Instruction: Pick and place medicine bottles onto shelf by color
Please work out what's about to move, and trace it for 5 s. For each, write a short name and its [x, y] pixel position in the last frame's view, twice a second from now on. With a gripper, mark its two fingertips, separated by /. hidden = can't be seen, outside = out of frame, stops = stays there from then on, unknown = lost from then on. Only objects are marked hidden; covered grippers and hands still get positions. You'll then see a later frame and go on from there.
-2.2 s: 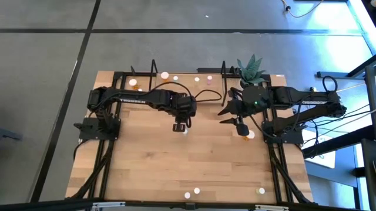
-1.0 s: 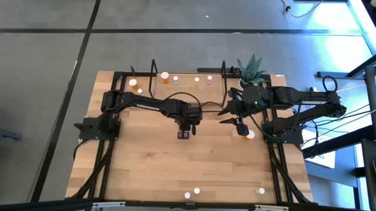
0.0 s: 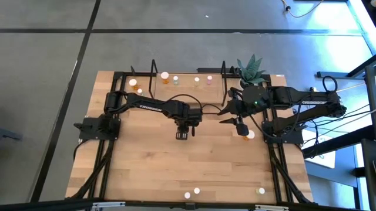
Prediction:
robot's left gripper: [186, 123]/[186, 129] [186, 120]/[186, 129] [184, 116]/[184, 126] [178, 117]/[178, 127] [165, 113]/[169, 123] [157, 112]/[162, 122] [151, 111]/[156, 120] stops
robot's right gripper: [219, 123]/[218, 116] [219, 123]/[218, 116] [219, 123]/[218, 116] [219, 123]/[218, 115] [218, 122]/[217, 115] [213, 121]/[212, 113] [198, 126]/[197, 116] [192, 129]/[189, 120] [190, 129]/[186, 121] stops

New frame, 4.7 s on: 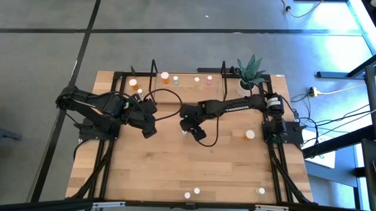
small pink medicine bottle: hidden hidden hidden hidden hidden hidden hidden hidden [191, 119] [197, 105] hidden
robot's right gripper: [188, 132]/[185, 124] [188, 131]/[185, 123] [188, 131]/[184, 124] [188, 129]/[184, 122] [187, 130]/[183, 122] [188, 131]/[184, 124] [187, 130]/[185, 125] [186, 130]/[185, 125] [189, 125]/[188, 120] [199, 103]/[201, 99] [205, 91]/[207, 88]

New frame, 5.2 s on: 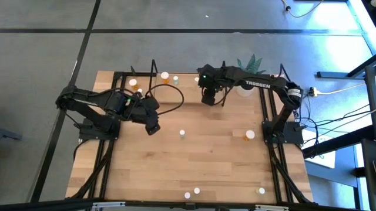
small black camera: hidden [219, 205] [220, 202] [219, 201] [219, 200] [219, 199] [220, 198] stops

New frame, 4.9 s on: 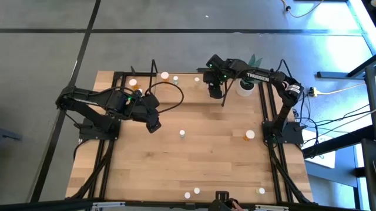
robot's left gripper: [153, 106]/[159, 115] [153, 106]/[159, 115] [149, 109]/[156, 117] [164, 117]/[167, 127] [173, 128]/[173, 138] [179, 127]/[178, 137] [183, 127]/[183, 137] [182, 129]/[182, 138] [183, 129]/[183, 138] [183, 130]/[183, 137] [183, 129]/[183, 134]
robot's right gripper: [209, 89]/[209, 83] [209, 88]/[210, 83] [204, 92]/[203, 87] [207, 106]/[205, 99] [211, 118]/[209, 111] stops

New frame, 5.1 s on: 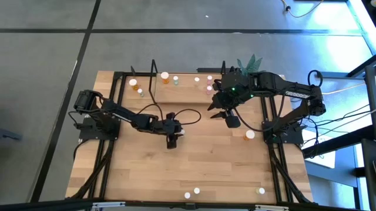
small green medicine bottle: [182, 133] [183, 133] [184, 126] [182, 110] [177, 94] [176, 87] [177, 86] [177, 86] [180, 81] hidden hidden
robot's left gripper: [183, 130]/[183, 135] [183, 131]/[183, 135] [185, 127]/[186, 131] [181, 101]/[182, 105] [175, 86]/[178, 88] [174, 84]/[177, 87] [177, 86]/[179, 88] [178, 84]/[180, 87] [178, 77]/[181, 79] [180, 86]/[183, 88] [175, 85]/[178, 87]
robot's right gripper: [211, 118]/[208, 111] [210, 118]/[207, 110] [210, 118]/[207, 110] [209, 116]/[207, 109] [208, 115]/[206, 108] [208, 115]/[205, 108] [207, 114]/[205, 106] stops

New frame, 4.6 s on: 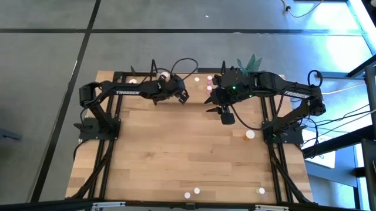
robot's right gripper: [206, 111]/[205, 104] [206, 111]/[205, 104] [206, 111]/[205, 103] [206, 100]/[206, 92] stops

